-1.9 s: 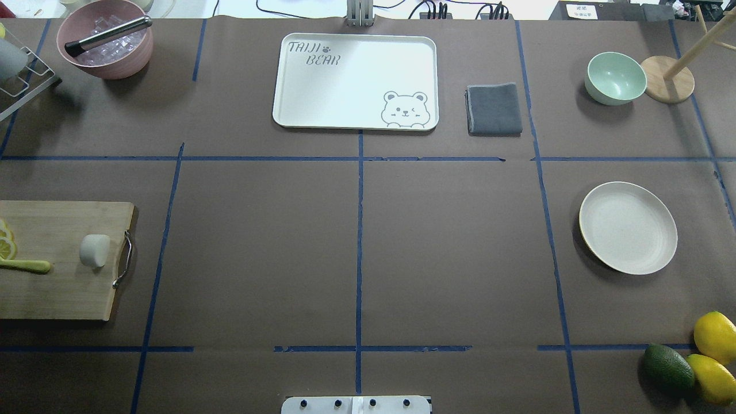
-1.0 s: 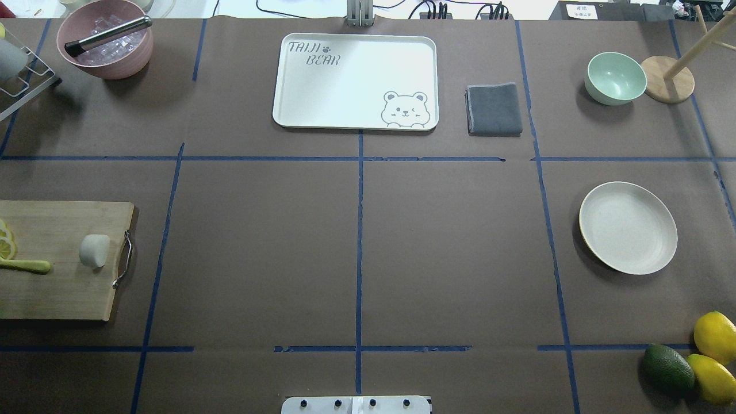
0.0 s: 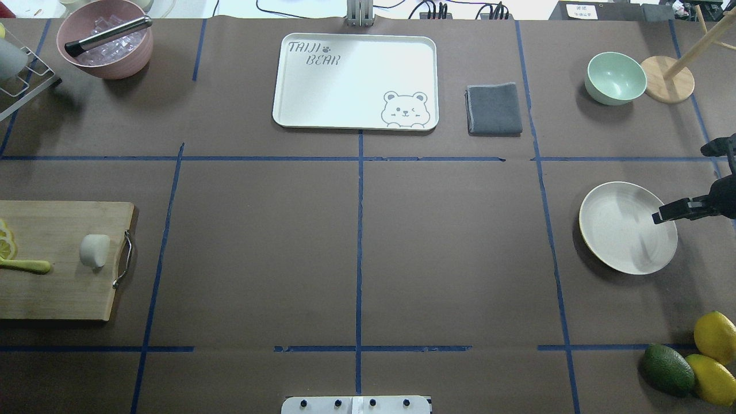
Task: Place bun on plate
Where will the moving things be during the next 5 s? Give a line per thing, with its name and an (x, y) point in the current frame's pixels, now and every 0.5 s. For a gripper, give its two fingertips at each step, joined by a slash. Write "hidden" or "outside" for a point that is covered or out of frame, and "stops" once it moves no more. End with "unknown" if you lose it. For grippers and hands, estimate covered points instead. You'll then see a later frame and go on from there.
round white plate: (628, 228) (628, 228) (625, 231) (584, 209) (463, 186) (379, 191) (348, 208) (346, 214) stops
robot's right gripper: (657, 217)/(691, 213) (658, 231)/(681, 229) (660, 227)/(663, 227) (604, 188)/(606, 188) (478, 177)/(480, 178) (401, 204)/(403, 205) (388, 220)/(393, 221) (400, 188)/(436, 198) (495, 133)/(538, 133) (635, 109)/(677, 101) outside

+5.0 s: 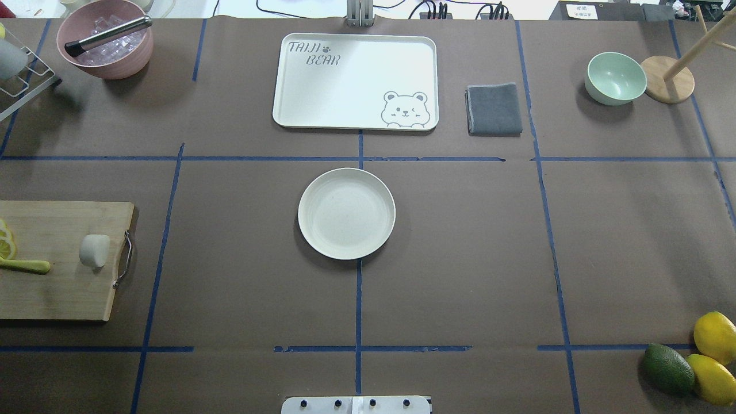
small white bun: (94, 251) (94, 251) (94, 251) (94, 251) (94, 251) (95, 250) (106, 244) (150, 216) (242, 195) (327, 204) (359, 216)
robot's left gripper: outside outside outside/(15, 167) (48, 207)/(90, 213) (68, 237)/(109, 242) (78, 244)/(110, 249) (96, 243)/(111, 246) (145, 213)/(160, 215) (235, 184)/(251, 184) (335, 201)/(351, 199) (352, 216)/(373, 214)

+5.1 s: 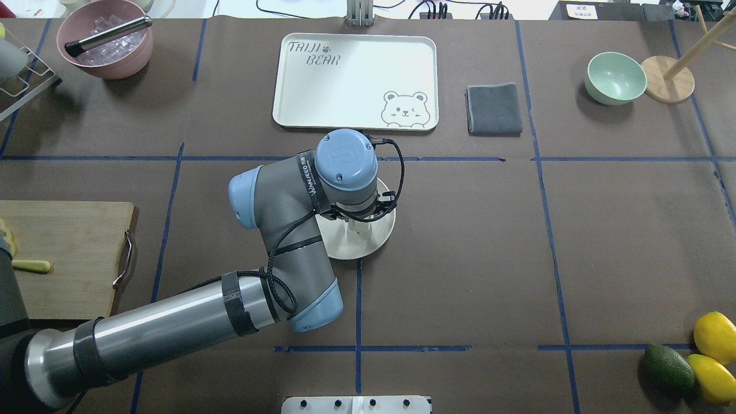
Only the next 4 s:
robot's left gripper: (350, 216)/(374, 213) (305, 195)/(349, 194) (132, 166)/(176, 179) outside outside outside stops

